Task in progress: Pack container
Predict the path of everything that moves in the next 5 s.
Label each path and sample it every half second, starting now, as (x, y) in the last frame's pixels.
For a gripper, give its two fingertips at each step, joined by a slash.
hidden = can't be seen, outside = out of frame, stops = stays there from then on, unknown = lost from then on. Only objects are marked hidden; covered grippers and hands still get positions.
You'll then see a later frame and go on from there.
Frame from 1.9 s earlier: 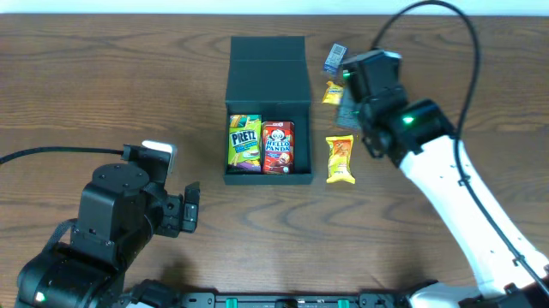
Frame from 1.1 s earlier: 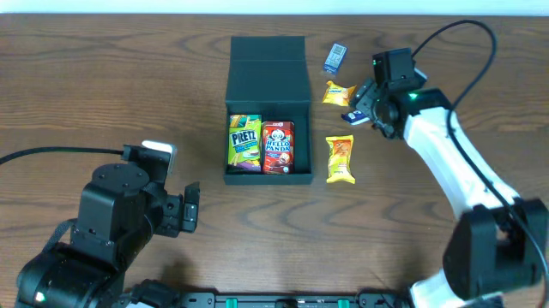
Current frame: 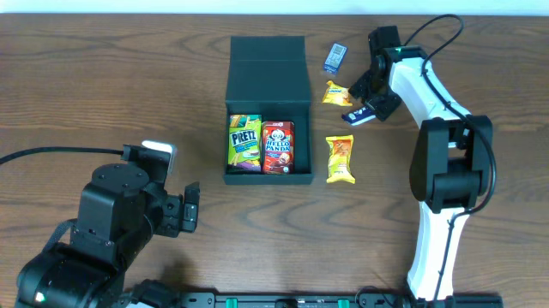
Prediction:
dark blue chocolate bar: (366, 111) (366, 112) (366, 112) (368, 112) (369, 105) (347, 94) (305, 121) (302, 145) stops
right gripper: (355, 94)/(378, 118) (358, 98)/(376, 117) (361, 102)/(373, 116) (365, 104)/(373, 114) (365, 98)/(375, 106) (342, 88)/(354, 92) (299, 118)/(311, 117) (295, 140)/(308, 139) (294, 141)/(309, 140) (292, 134)/(312, 132) (296, 109)/(318, 108)

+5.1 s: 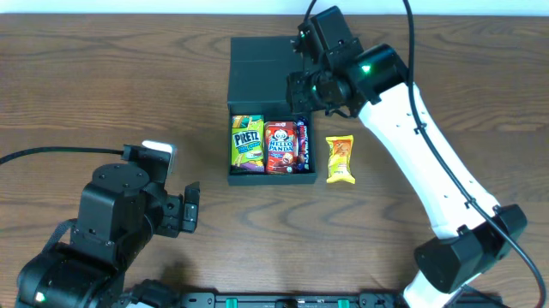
long yellow-orange snack packet: (340, 159) (340, 159) (340, 159) (340, 159) (341, 159) (342, 159) (342, 160) (328, 127) (303, 104) (269, 127) (247, 144)
right gripper: (297, 104)/(319, 104) (326, 114)/(351, 115) (336, 143)/(364, 145) (334, 160)/(362, 160) (332, 161)/(358, 160) (331, 162)/(356, 160) (332, 162)/(353, 160) (318, 129)/(339, 127) (293, 109)/(314, 105) (258, 132)/(280, 129) (237, 148)/(259, 145)

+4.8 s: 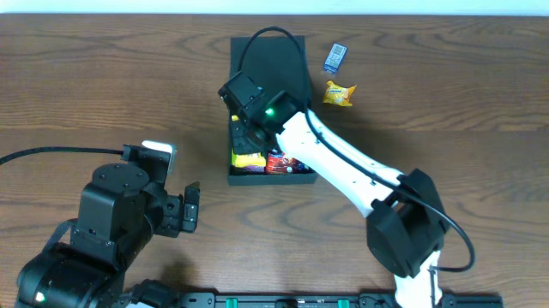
long yellow-orange snack packet: (248, 141) (246, 147) (245, 152) stops
right gripper: (238, 146)/(259, 144) (235, 150)/(259, 148) (232, 152)/(260, 151) (268, 112)/(296, 110) (312, 99)/(341, 104) (315, 87)/(353, 93) (314, 87)/(355, 94) (316, 88)/(357, 95) (319, 92)/(356, 98) stops

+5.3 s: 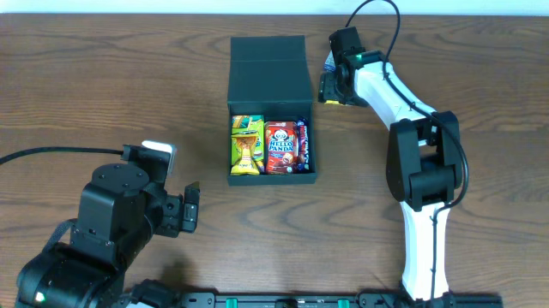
small yellow snack packet: (339, 94) (340, 91) (343, 79) (320, 72) (295, 88) (270, 104) (245, 120) stops
right gripper: (323, 96)/(353, 99) (327, 93)/(352, 96) (331, 80)/(354, 82) (309, 74)/(332, 73) (284, 89)/(307, 89) (258, 105)/(282, 105) (233, 121)/(256, 121) (232, 121)/(260, 121) (238, 107)/(272, 108) (268, 81)/(305, 86) (301, 53)/(336, 67)

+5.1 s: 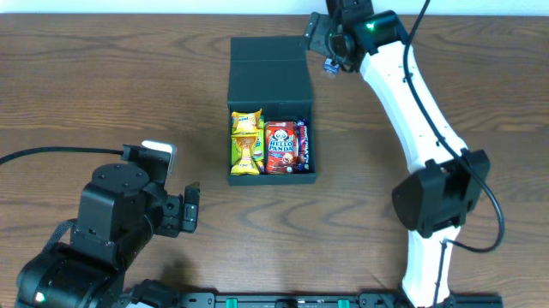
small blue pack with barcode: (335, 58) (335, 58) (335, 58) (335, 58) (336, 60) (340, 63) (346, 68) (335, 61) (320, 68) (308, 115) (303, 150)
right gripper: (306, 46)/(341, 62) (313, 43)/(345, 60) (313, 49)/(345, 66) (316, 55)/(345, 70) (322, 60)/(346, 72) (329, 64)/(347, 72) (335, 68)/(354, 72) (325, 62)/(344, 64) (311, 68)/(330, 68) (299, 115)/(319, 115) (293, 151)/(313, 150)

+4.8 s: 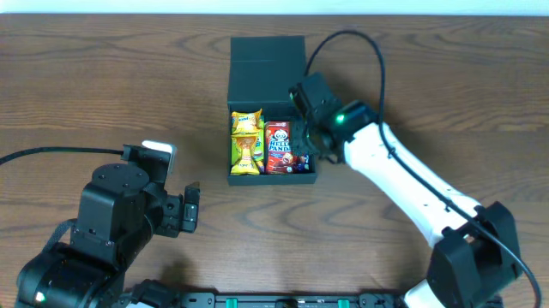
left gripper: (196, 184)/(129, 175) (196, 184)/(129, 175) (196, 184)/(129, 175) (196, 184)/(129, 175) (196, 184)/(129, 175) (196, 184)/(129, 175) (196, 177)/(134, 168) (197, 140)/(158, 132) (198, 103)/(182, 97) (203, 83)/(202, 78) (210, 84)/(209, 80)
right gripper: (293, 147)/(313, 146) (293, 156)/(312, 155) (290, 158)/(312, 157) (290, 159)/(314, 157) (302, 145)/(330, 145) (324, 124)/(354, 127) (344, 111)/(369, 119) (340, 103)/(356, 110) (336, 95)/(343, 101) (329, 92)/(330, 97) (319, 95)/(321, 99)

